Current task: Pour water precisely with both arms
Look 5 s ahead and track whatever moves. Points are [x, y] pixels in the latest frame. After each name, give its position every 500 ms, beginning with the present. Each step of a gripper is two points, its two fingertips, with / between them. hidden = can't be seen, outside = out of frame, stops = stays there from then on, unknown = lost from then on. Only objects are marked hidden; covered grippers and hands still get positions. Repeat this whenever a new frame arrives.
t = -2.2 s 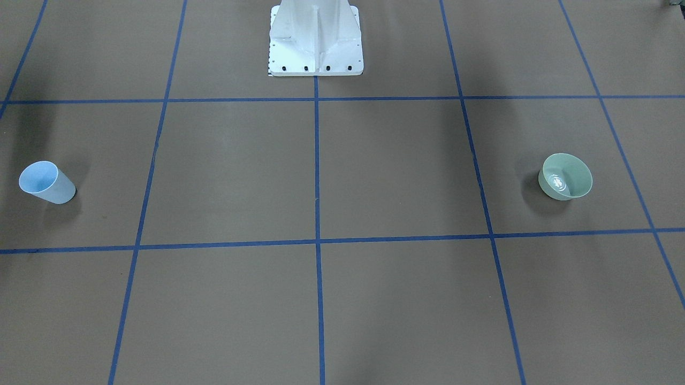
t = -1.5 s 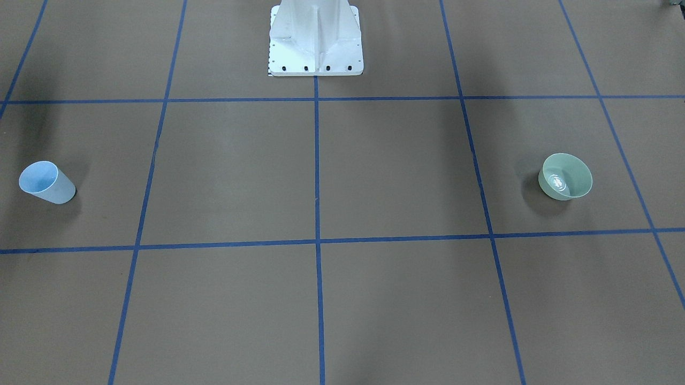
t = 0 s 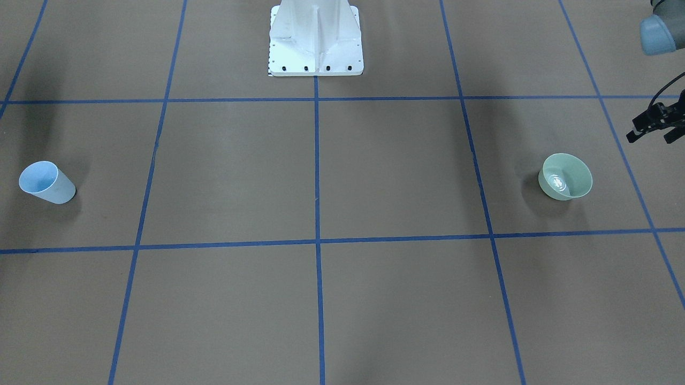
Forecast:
pale green bowl: [565, 176] [565, 176] [565, 176] [565, 176] [555, 177] [545, 177] [496, 179] [415, 181] [360, 181] [319, 179] [318, 178]
robot's left gripper: [666, 141]/[631, 140] [631, 156]/[597, 156] [615, 168]/[581, 166] [604, 176]/[572, 176] [596, 179]/[573, 179] [571, 181]/[570, 181] [530, 186]/[529, 185] [441, 183]/[441, 183] [364, 172]/[363, 172] [343, 176]/[342, 176] [339, 172]/[338, 172]

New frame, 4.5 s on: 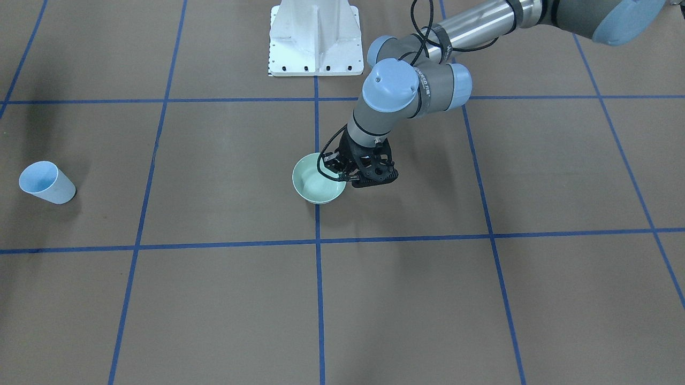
robot's left gripper: [343, 176]/[342, 176] [339, 172]/[338, 172] [340, 172]/[339, 172] [351, 170]/[327, 172] [356, 158]/[319, 161] [364, 161]/[326, 164] [368, 163]/[329, 166] [368, 164]/[330, 168] [369, 165]/[331, 168] [374, 166]/[336, 171] [374, 167]/[336, 171]
robot's right gripper: outside outside outside outside outside [19, 137]/outside [29, 144]/outside [37, 151]/outside [47, 156]/[7, 179] [50, 161]/[11, 183] [59, 164]/[21, 186]

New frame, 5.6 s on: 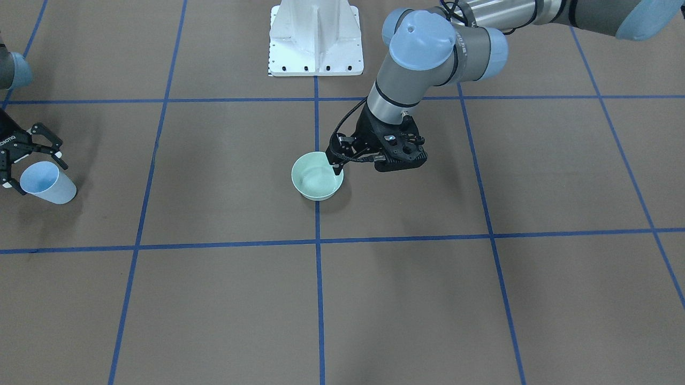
light blue cup: [47, 183] [47, 183] [47, 183] [48, 183] [48, 183] [49, 183] [50, 183] [89, 182] [127, 181] [166, 181] [207, 174]
robot's left gripper: [376, 167]/[337, 171] [377, 167]/[338, 172] [380, 165]/[342, 170] [380, 165]/[342, 169] [383, 166]/[346, 170] [384, 166]/[346, 170] [384, 166]/[346, 170] [383, 162]/[345, 166] [409, 174]/[371, 178] [444, 188]/[406, 192] [452, 193]/[414, 197]
robot's right gripper: [65, 171]/[26, 193] [62, 175]/[23, 196] [66, 175]/[27, 197] [68, 175]/[29, 196] [67, 174]/[29, 196] [70, 174]/[32, 196] [69, 178]/[38, 196] [76, 184]/[48, 201] [106, 196]/[73, 213] [187, 183]/[154, 197] [269, 160]/[241, 170]

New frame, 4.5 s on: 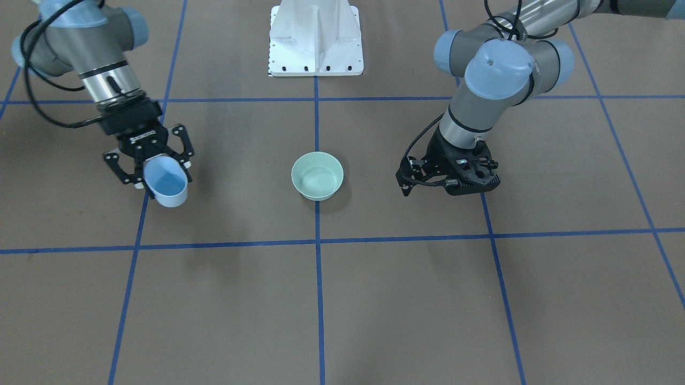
light blue cup: [166, 181] [206, 174] [247, 168] [287, 161] [280, 160] [275, 157] [273, 152] [270, 151] [272, 150] [279, 148] [286, 147]
robot's left gripper: [444, 188]/[406, 192] [452, 193]/[414, 197] [497, 199]/[458, 200] [543, 200]/[503, 199] [550, 199]/[511, 199] stops
robot's right gripper: [186, 183]/[153, 197] [268, 161]/[240, 170] [290, 155]/[266, 162] [297, 165]/[278, 171] [287, 165]/[272, 171] [282, 159]/[272, 164] [280, 158]/[272, 162] [276, 158]/[270, 161] [278, 158]/[273, 160] [290, 158]/[282, 160] [296, 152]/[279, 155]

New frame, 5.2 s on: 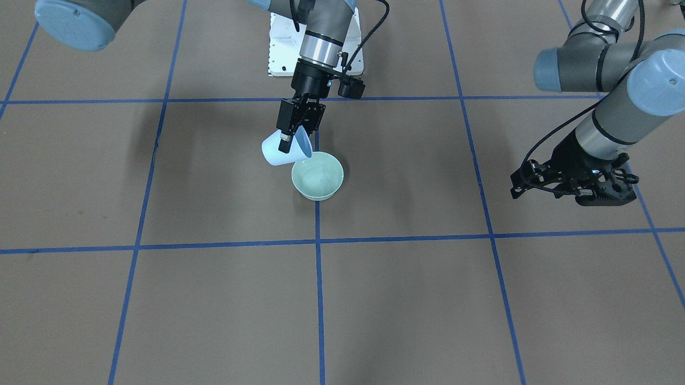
light blue cup: [287, 147] [229, 156] [175, 166] [131, 175] [87, 185] [68, 189] [64, 190] stops
robot's left gripper: [551, 193]/[511, 192] [549, 189]/[508, 187] [548, 188]/[508, 187] [549, 189]/[509, 187] [550, 189]/[509, 187] [550, 188]/[510, 186] [550, 185]/[510, 183] [549, 184]/[509, 183] [548, 185]/[508, 183] [536, 185]/[497, 185] [433, 172]/[396, 174]
robot's right gripper: [294, 156]/[272, 159] [253, 166]/[222, 171] [179, 174]/[147, 173] [123, 181]/[95, 177] [94, 196]/[66, 190] [73, 201]/[46, 197] [66, 202]/[38, 200] [70, 197]/[33, 195] [43, 191]/[4, 189] outside outside

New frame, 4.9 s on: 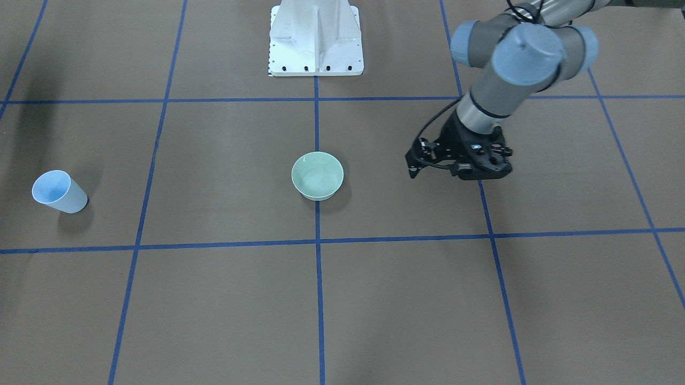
pale green bowl: [317, 176] [317, 176] [320, 177] [330, 177] [354, 177] [439, 172] [524, 167] [555, 168] [560, 169] stops
robot's left gripper: [453, 174]/[416, 175] [379, 172]/[343, 174] [364, 173]/[334, 174] [347, 174]/[344, 174] [377, 177]/[376, 177] [493, 173]/[492, 173] [563, 168]/[562, 168] [580, 170]/[579, 170] [584, 171]/[581, 171] [621, 175]/[592, 173] [680, 171]/[639, 167]

